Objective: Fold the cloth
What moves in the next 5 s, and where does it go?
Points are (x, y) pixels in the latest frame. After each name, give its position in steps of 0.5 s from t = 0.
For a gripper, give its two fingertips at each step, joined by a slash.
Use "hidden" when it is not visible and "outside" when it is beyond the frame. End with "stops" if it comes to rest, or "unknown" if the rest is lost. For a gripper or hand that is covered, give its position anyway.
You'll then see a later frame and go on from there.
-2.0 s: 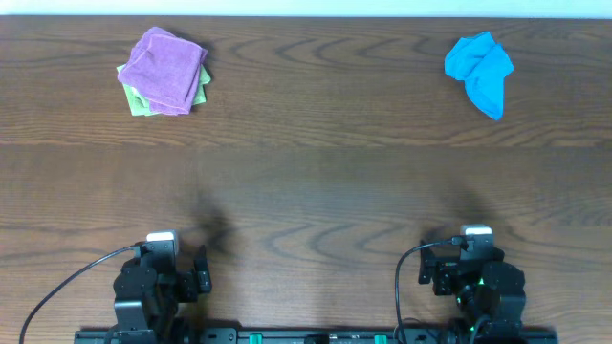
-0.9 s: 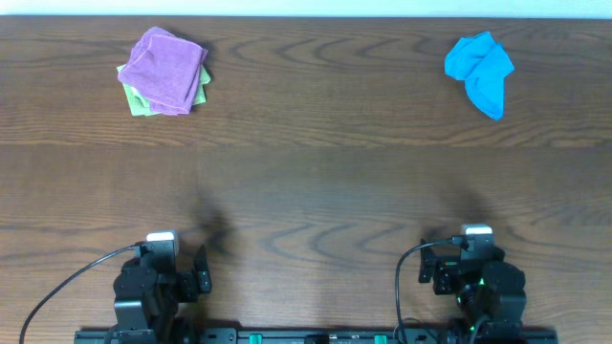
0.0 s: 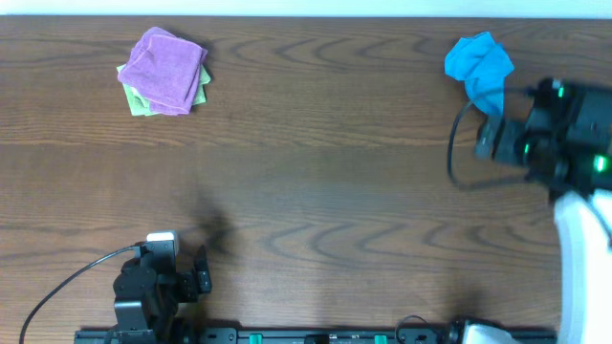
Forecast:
blue cloth: (481, 71) (481, 71) (481, 71) (481, 71) (481, 71) (480, 71) (482, 74) (438, 120) (412, 162) (397, 202) (380, 177)
robot's right gripper: (481, 124)/(535, 136) (488, 75)/(536, 88) (490, 51)/(534, 62) (475, 57)/(505, 70) (470, 61)/(492, 74) (478, 73)/(479, 73) (490, 62)/(490, 62) (451, 82)/(451, 82) (411, 164)/(411, 164) (403, 179)/(403, 179) (428, 93)/(479, 83)

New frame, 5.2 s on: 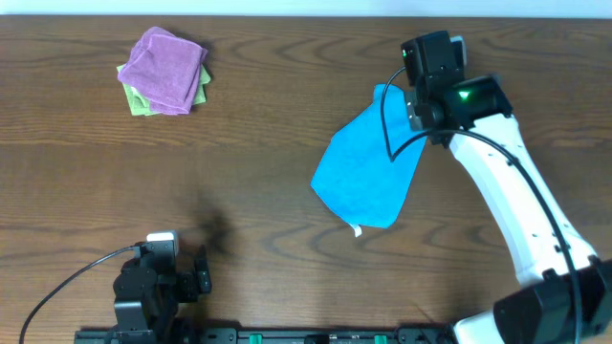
blue cloth: (373, 161) (373, 161) (373, 161) (373, 161) (372, 160) (370, 158) (330, 148) (327, 150) (379, 179) (401, 201) (401, 201)
robot's left gripper: (156, 250)/(203, 249) (156, 250)/(203, 249) (149, 252)/(197, 248) (165, 246)/(211, 246) (187, 231)/(229, 231) (189, 217)/(230, 215) (189, 215)/(230, 213) (186, 201)/(228, 201) (180, 191)/(223, 191) (180, 190)/(223, 190) (236, 179)/(273, 186)
robot's right gripper: (426, 109)/(481, 98) (342, 174)/(379, 151) (309, 193)/(333, 170) (312, 194)/(329, 179) (305, 193)/(325, 175) (310, 181)/(310, 181) (269, 130)/(269, 130) (365, 121)/(365, 121) (415, 191)/(415, 191) (451, 202)/(477, 207) (419, 170)/(441, 173)

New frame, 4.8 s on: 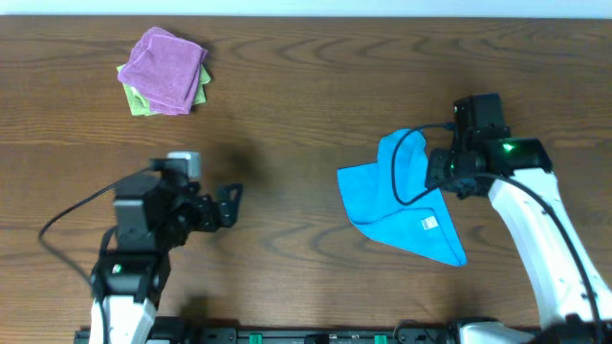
robot's left gripper: (203, 183)/(242, 185) (277, 170)/(313, 184) (295, 184)/(329, 201) (302, 188)/(335, 202) (323, 185)/(350, 192) (330, 184)/(355, 186) (335, 180)/(359, 180) (348, 180)/(365, 179) (350, 182)/(367, 181) (362, 192)/(363, 192) (338, 163)/(339, 163)
robot's right gripper: (429, 173)/(454, 178) (408, 175)/(424, 178) (406, 169)/(413, 170) (404, 164)/(414, 167) (408, 169)/(408, 169) (408, 170)/(408, 170) (407, 169)/(407, 169) (407, 171)/(407, 171) (405, 171)/(405, 171) (402, 171)/(402, 171) (428, 130)/(428, 130)

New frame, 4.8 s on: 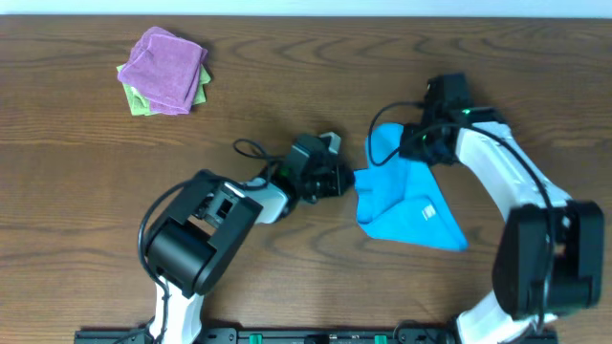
blue cloth: (404, 194) (412, 185) (414, 185) (415, 185) (413, 172) (409, 159) (400, 154) (390, 148) (382, 144) stops
robot's left gripper: (354, 180)/(354, 180) (327, 143)/(328, 143) (377, 158)/(378, 158) (379, 184)/(380, 184) (374, 181)/(375, 181) (336, 145)/(337, 145) (318, 129)/(319, 129) (316, 125)/(317, 125) (311, 122)/(311, 122) stops
robot's right gripper: (410, 149)/(410, 149) (446, 133)/(446, 133) (451, 132)/(451, 132) (449, 132)/(449, 132) (454, 133)/(454, 133) (469, 130)/(469, 130) (476, 125)/(490, 126) (419, 143)/(434, 142) (401, 154)/(415, 154) (402, 159)/(403, 159) (385, 160)/(385, 160)

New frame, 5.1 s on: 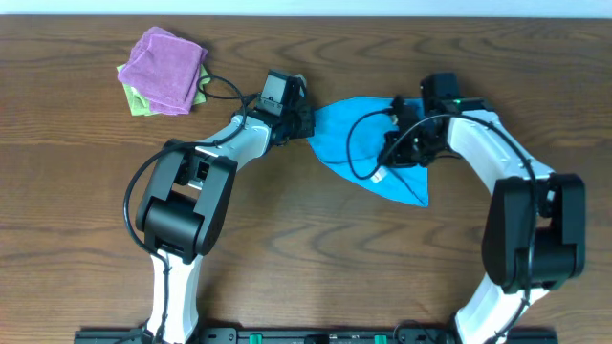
blue cloth: (379, 144) (371, 150) (363, 156) (356, 162) (356, 162) (356, 162) (356, 162) (357, 162) (361, 168) (371, 180) (377, 188)
robot's left gripper: (310, 122)/(311, 122) (307, 120)/(307, 120) (291, 108)/(292, 108) (286, 100)/(290, 100) (277, 106)/(299, 104) (278, 120)/(302, 117) (280, 118)/(304, 116) (280, 120)/(303, 118) (280, 121)/(303, 119) (281, 125)/(304, 122) (259, 118)/(294, 111)
robot's right gripper: (378, 162)/(378, 162) (353, 189)/(353, 189) (338, 219)/(338, 219) (330, 221)/(341, 215) (346, 201)/(370, 185) (354, 194)/(374, 182) (363, 183)/(380, 173) (371, 181)/(372, 180) (386, 180)/(386, 180) (428, 204)/(428, 204) (422, 210)/(466, 221)

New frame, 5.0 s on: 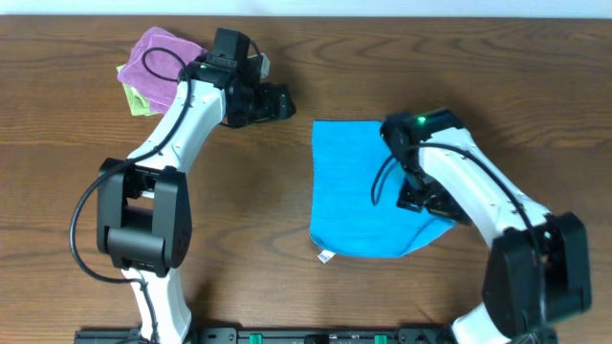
robot's left gripper: (259, 118)/(294, 111) (254, 151)/(289, 137) (261, 178)/(293, 161) (280, 216)/(310, 198) (304, 226)/(333, 211) (317, 234)/(345, 216) (330, 234)/(354, 224) (332, 231)/(333, 231) (325, 224)/(325, 224) stops
robot's right gripper: (422, 210)/(466, 221) (432, 211)/(476, 235) (438, 225)/(466, 258) (439, 224)/(465, 254) (436, 223)/(461, 252) (434, 222)/(457, 251) (433, 223)/(456, 252) (430, 225)/(455, 254) (433, 223)/(459, 250) (433, 215)/(451, 242) (431, 216)/(445, 243)

